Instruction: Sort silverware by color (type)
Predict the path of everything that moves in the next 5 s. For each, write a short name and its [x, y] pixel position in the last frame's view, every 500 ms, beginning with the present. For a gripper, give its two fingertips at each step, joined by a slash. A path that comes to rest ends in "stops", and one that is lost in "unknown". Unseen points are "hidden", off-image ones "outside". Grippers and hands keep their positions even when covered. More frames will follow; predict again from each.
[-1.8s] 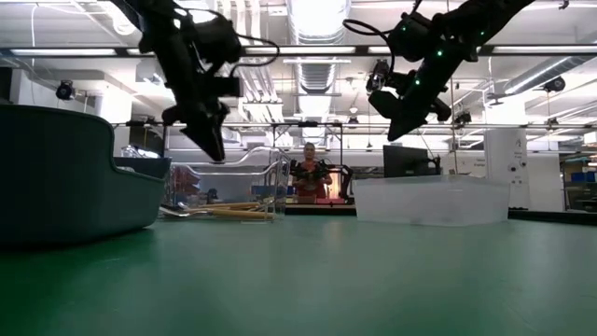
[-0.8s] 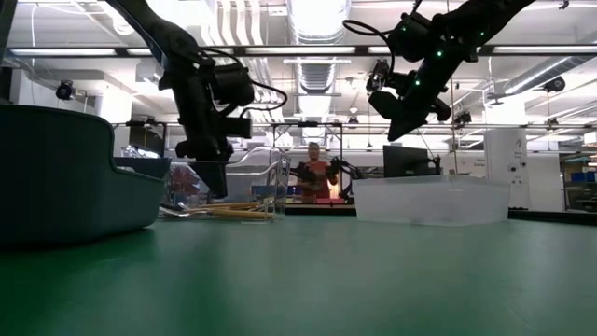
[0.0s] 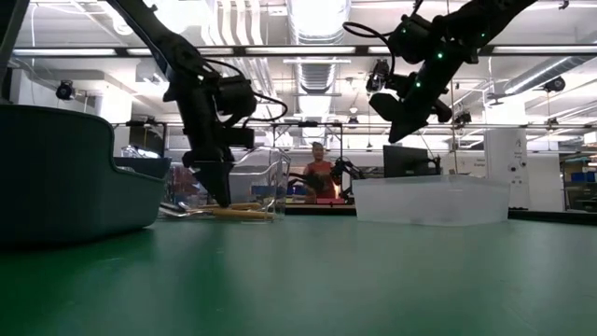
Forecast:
robot's left gripper: [227, 203]/[225, 205] [226, 206]/[225, 207] [223, 200]/[223, 201] [226, 197]/[226, 197] [227, 196]/[226, 197] [228, 182]/[228, 183] [220, 186]/[220, 186] [218, 188]/[218, 187] [211, 192]/[212, 191] [206, 204]/[207, 203] [208, 203]/[209, 203]

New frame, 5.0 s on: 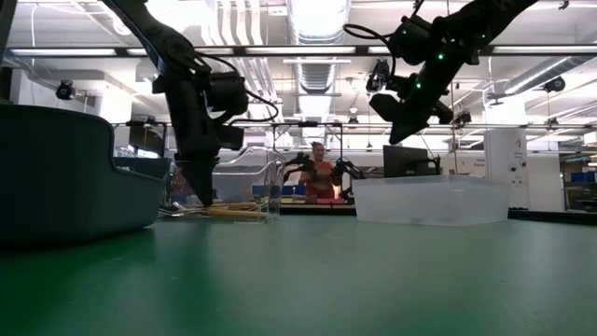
robot's left gripper: [208, 203]/[209, 203] [210, 205]/[211, 205] [209, 214]/[210, 214] [216, 212]/[217, 213] [218, 212]/[219, 212] [218, 212]/[218, 212] [219, 212]/[220, 212] [224, 210]/[226, 210] [232, 207]/[231, 208] [234, 206]/[233, 207] [242, 197]/[242, 197]

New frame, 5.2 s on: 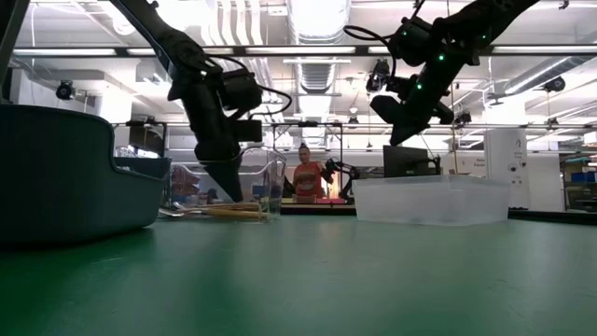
robot's left gripper: [239, 198]/[238, 199] [244, 201]/[242, 202] [254, 192]/[252, 193] [262, 197]/[261, 198] [260, 209]/[260, 211] [256, 206]/[255, 207] [251, 203]/[250, 205] [227, 189]/[226, 188] [199, 198]/[197, 197] [204, 205]/[202, 205] [201, 216]/[200, 216]

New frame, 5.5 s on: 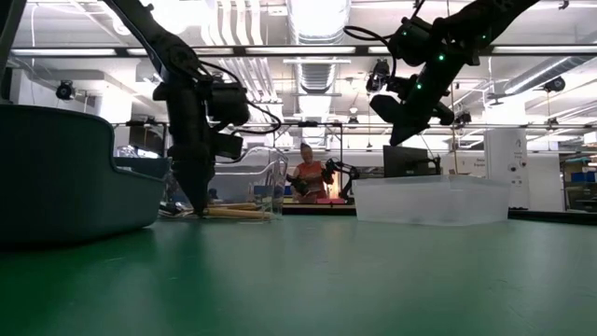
wooden-handled utensil: [211, 210] [213, 204] [217, 182] [220, 165] [212, 179] [207, 190] [206, 199] [206, 206] stops
robot's left gripper: [202, 216]/[202, 216] [206, 207]/[205, 207] [210, 192]/[210, 192] [214, 167]/[214, 167] [205, 181]/[204, 182] [202, 188]/[201, 189] [203, 195]/[201, 197] [204, 193]/[202, 195] [216, 165]/[217, 166] [212, 114]/[212, 113] [182, 86]/[182, 84]
robot's right gripper: [392, 145]/[393, 145] [392, 145]/[393, 145] [392, 145]/[393, 145] [392, 145]/[393, 145] [392, 145]/[392, 145] [392, 145]/[392, 145] [392, 145]/[392, 145] [392, 145]/[392, 145] [390, 144]/[390, 144] [347, 120]/[347, 120] [353, 113]/[353, 113]

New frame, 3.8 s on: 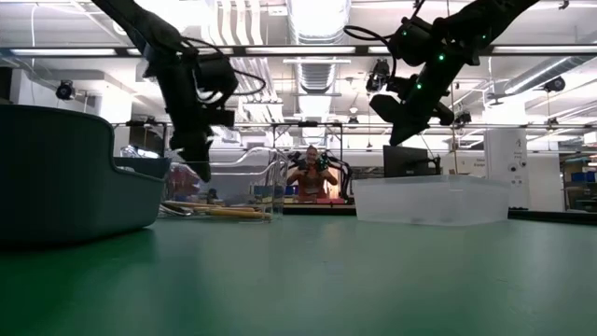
robot's left gripper: [207, 180]/[206, 182] [223, 132]/[223, 132] [190, 99]/[191, 97] [171, 82]/[171, 80] [163, 69]/[163, 67] [161, 67]/[161, 65] [159, 68]/[161, 67] [159, 71]/[160, 70] stops
robot's right gripper: [392, 145]/[392, 145] [366, 129]/[367, 129] [349, 120]/[349, 120] [366, 104]/[366, 104] [387, 90]/[387, 90] [406, 125]/[407, 126] [434, 178]/[434, 178] [424, 193]/[425, 193] [432, 206]/[433, 205] [429, 211]/[430, 211] [434, 205]/[434, 205]

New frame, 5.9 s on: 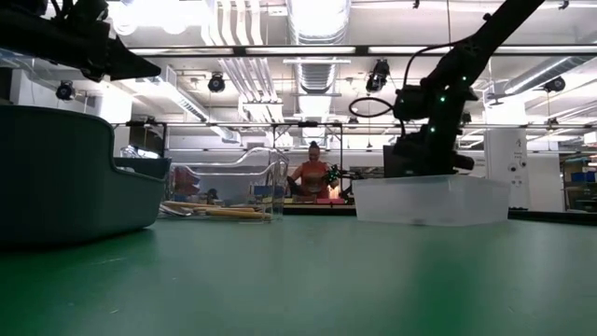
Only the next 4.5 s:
robot's right gripper: [422, 198]/[429, 199] [419, 201]/[430, 202] [419, 208]/[430, 209] [418, 213]/[429, 214] [418, 216]/[426, 216] [418, 211]/[420, 211] [416, 200]/[416, 200] [411, 177]/[411, 177] [410, 166]/[411, 166] [425, 170]/[425, 170]

